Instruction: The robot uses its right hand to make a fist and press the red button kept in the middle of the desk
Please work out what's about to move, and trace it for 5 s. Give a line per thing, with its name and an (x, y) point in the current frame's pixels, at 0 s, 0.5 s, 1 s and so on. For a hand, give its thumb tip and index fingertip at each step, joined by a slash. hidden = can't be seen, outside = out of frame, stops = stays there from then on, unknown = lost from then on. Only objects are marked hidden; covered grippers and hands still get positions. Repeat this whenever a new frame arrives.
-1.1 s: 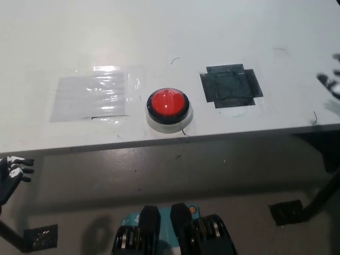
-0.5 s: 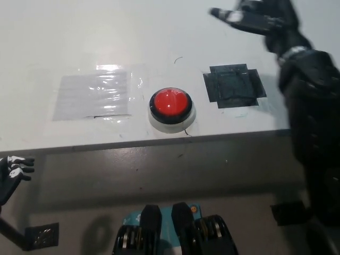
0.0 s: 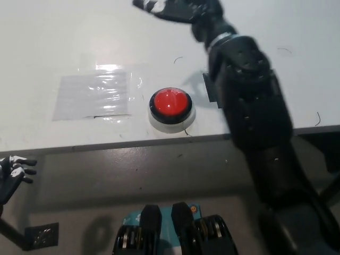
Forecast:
left robot hand: (36, 172)/(37, 162) (39, 169)/(40, 159) (40, 162)/(41, 152) (39, 153)/(40, 142) (39, 151)/(40, 139) (39, 152)/(40, 140) (39, 154)/(40, 144) (37, 163)/(39, 153) (36, 163)/(38, 153) (36, 160)/(37, 150) (36, 161)/(37, 150)
right robot hand: (134, 2)/(150, 0) (128, 47)/(144, 32) (142, 85)/(154, 70) (146, 90)/(160, 79) (147, 93)/(161, 80) (148, 93)/(161, 78) (152, 64)/(165, 47) (202, 29)/(215, 17) (264, 49)/(279, 32) (321, 89)/(335, 82) (331, 112)/(339, 104)

